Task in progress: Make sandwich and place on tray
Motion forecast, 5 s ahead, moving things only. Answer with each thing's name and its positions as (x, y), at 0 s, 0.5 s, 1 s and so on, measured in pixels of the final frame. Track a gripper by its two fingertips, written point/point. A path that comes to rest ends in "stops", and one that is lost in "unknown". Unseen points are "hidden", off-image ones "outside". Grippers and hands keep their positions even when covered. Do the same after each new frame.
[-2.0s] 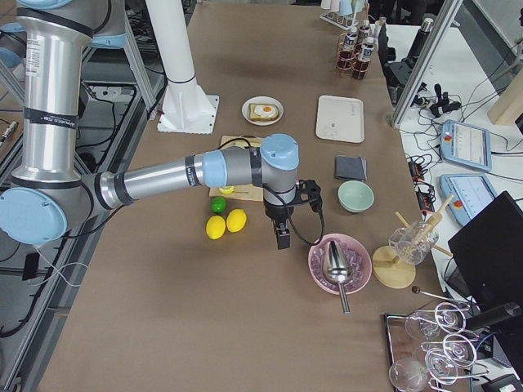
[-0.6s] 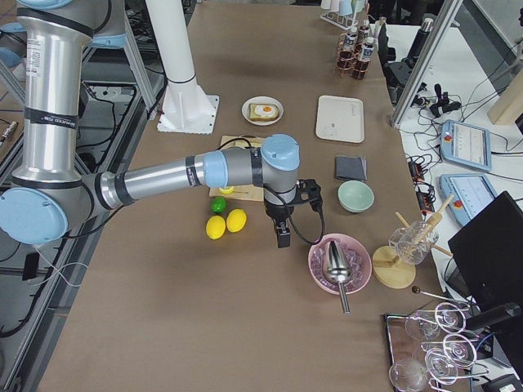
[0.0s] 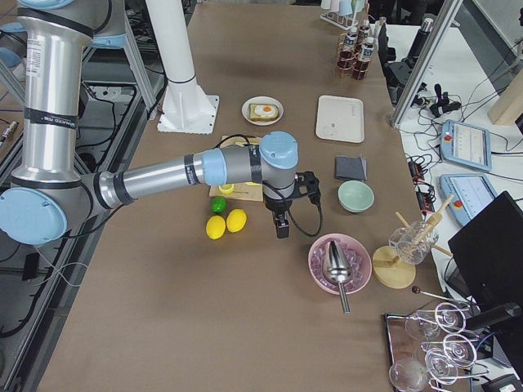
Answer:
robot's right gripper: (274, 208)/(280, 234) (272, 183)/(277, 207) (269, 161)/(269, 182) (263, 141)/(261, 160) (253, 141)/(252, 157) (252, 145)/(251, 160) (252, 149)/(250, 163) (251, 154)/(250, 164) (251, 155)/(250, 163) (250, 158)/(250, 159) (255, 147)/(255, 148)

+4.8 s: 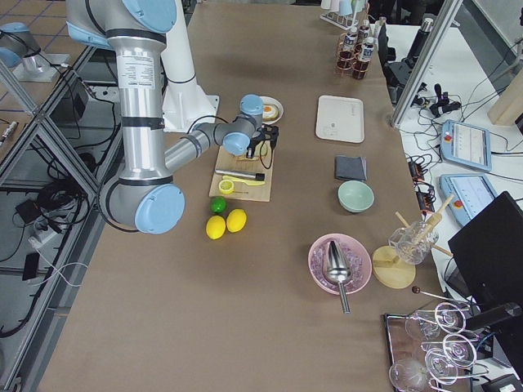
plain bread slice: (248, 149) (252, 132) (257, 116) (261, 103) stops
robot's left gripper: outside outside outside outside outside outside outside outside outside outside (284, 9)/(284, 15)
robot's right gripper: (252, 153)/(252, 153) (259, 136)/(259, 137) (263, 115)/(263, 115) (259, 100)/(259, 100) (263, 97)/(263, 98) (263, 102)/(263, 102) (262, 103)/(262, 104) (263, 101)/(262, 109) (269, 96)/(267, 113) (279, 103)/(277, 121) (288, 117)/(287, 135)

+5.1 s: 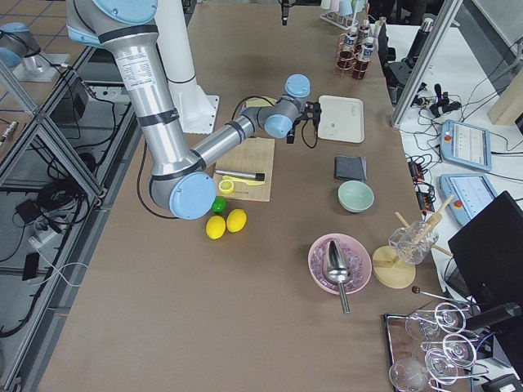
plain bread slice: (261, 105) (261, 105) (261, 105) (261, 105) (261, 105) (261, 105) (261, 106) (274, 102) (295, 98) (321, 100) (335, 104)
round white plate: (262, 111) (262, 111) (262, 111) (262, 111) (262, 111) (262, 111) (262, 111) (276, 106) (297, 101) (323, 104) (337, 107)
bread slice with fried egg: (263, 112) (263, 112) (263, 112) (263, 112) (263, 112) (263, 112) (263, 112) (276, 108) (297, 102) (324, 105) (338, 109)
robot's left gripper: (282, 18)/(283, 24) (272, 59)/(273, 66) (265, 80)/(265, 87) (260, 90)/(260, 95) (259, 95)/(259, 99) (258, 98)/(258, 101) (259, 99)/(259, 99) (270, 91)/(270, 92) (291, 89)/(292, 89) (319, 91)/(319, 91) (335, 96)/(335, 96)
robot's right gripper: (289, 121)/(289, 140) (291, 145)/(292, 164) (294, 163)/(297, 183) (294, 169)/(296, 190) (294, 170)/(296, 191) (294, 169)/(296, 190) (295, 168)/(297, 190) (295, 168)/(297, 190) (293, 168)/(295, 189) stops

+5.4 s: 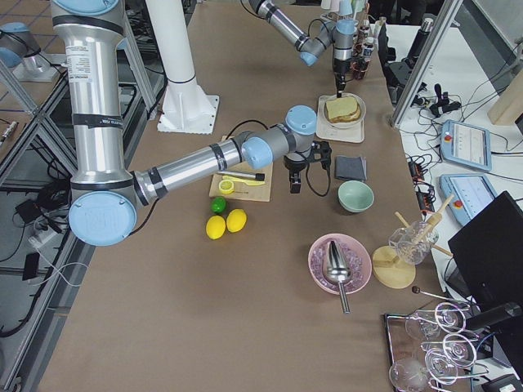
robot's left gripper: (337, 98)/(337, 98) (337, 99)/(338, 100) (337, 92)/(340, 97) (322, 72)/(325, 76) (307, 48)/(308, 52) (295, 25)/(291, 30) (292, 1)/(286, 8) outside outside stops
robot's right gripper: (291, 169)/(293, 191) (291, 168)/(293, 190) (290, 167)/(292, 189) (291, 169)/(292, 191) (293, 185)/(296, 208) (293, 209)/(298, 233) (290, 220)/(294, 245) (290, 225)/(295, 251) (290, 225)/(295, 250) (287, 226)/(292, 252) (283, 231)/(287, 257)

